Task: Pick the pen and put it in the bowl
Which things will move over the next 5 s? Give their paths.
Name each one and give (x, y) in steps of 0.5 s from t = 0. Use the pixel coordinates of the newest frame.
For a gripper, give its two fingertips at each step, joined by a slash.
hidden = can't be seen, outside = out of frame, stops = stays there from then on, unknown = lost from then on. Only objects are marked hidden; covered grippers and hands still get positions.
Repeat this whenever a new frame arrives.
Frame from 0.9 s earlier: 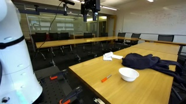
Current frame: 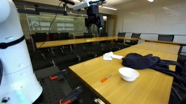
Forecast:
pen with orange cap: (106, 78) (106, 78) (106, 78) (106, 78) (106, 78) (106, 73) (115, 61) (123, 64) (131, 67) (130, 72) (130, 72)
black robot gripper: (90, 33)/(99, 34) (96, 50)/(105, 52) (102, 66)/(110, 71) (105, 72)/(112, 76) (109, 75)/(111, 76) (108, 70)/(110, 71) (119, 58)/(120, 59) (126, 60)/(128, 61) (133, 61)/(136, 62) (128, 61)/(137, 65) (121, 58)/(132, 62)

